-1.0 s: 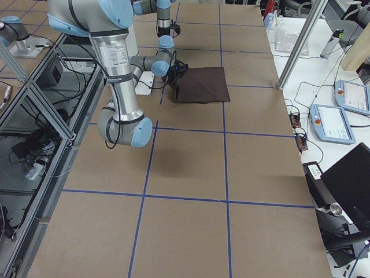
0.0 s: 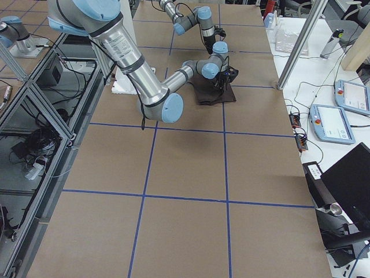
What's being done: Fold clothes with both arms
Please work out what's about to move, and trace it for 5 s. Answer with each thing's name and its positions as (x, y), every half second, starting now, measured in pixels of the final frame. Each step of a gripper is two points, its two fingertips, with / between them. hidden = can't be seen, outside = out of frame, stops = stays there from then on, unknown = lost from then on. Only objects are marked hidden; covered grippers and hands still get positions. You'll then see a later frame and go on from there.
robot's left gripper: (213, 61)/(213, 61) (230, 54)/(234, 58) (232, 43)/(236, 48) (234, 11)/(234, 18) outside outside outside stops
robot's right gripper: (221, 89)/(221, 90) (240, 96)/(235, 103) (255, 98)/(251, 109) (261, 126)/(262, 141) (247, 154)/(251, 173) (228, 156)/(232, 176) (218, 164)/(220, 184) (210, 174)/(211, 194) (205, 178)/(204, 199) stops

